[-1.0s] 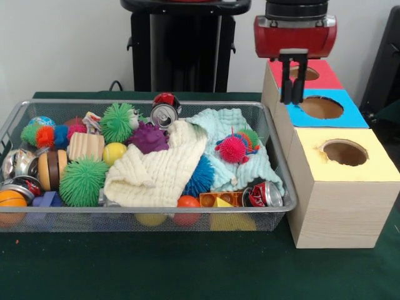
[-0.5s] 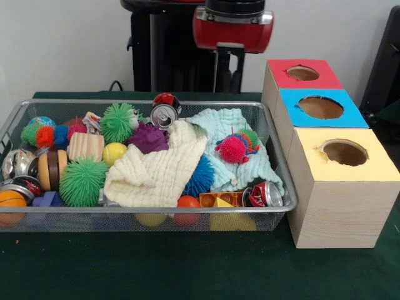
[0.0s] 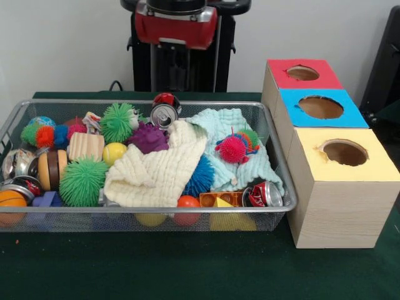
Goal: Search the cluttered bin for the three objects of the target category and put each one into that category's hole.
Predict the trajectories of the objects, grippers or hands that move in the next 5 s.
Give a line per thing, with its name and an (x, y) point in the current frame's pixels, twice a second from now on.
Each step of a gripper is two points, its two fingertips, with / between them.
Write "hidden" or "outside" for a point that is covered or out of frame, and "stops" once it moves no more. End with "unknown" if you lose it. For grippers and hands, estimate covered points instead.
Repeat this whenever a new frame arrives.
gripper: (175, 88)/(175, 88) (127, 94)/(127, 94) (85, 99)/(85, 99) (25, 117)/(25, 117) (12, 145)/(12, 145) (34, 148)/(34, 148) (70, 117)/(70, 117) (99, 96)/(99, 96) (108, 115)/(108, 115) (111, 123)/(111, 123) (98, 124)/(98, 124)

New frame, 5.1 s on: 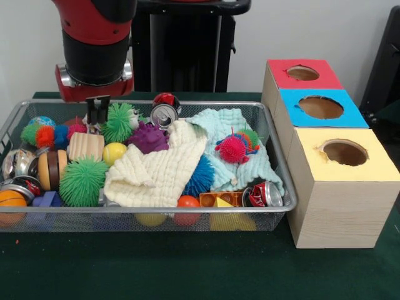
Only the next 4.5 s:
gripper: (94, 124)/(94, 124) (95, 119)/(94, 119) (104, 111)/(81, 115) (101, 112)/(78, 116) (95, 118)/(74, 122) (92, 122)/(72, 126) (93, 124)/(73, 128) (91, 123)/(72, 128) (88, 125)/(73, 128) (78, 127)/(78, 127)

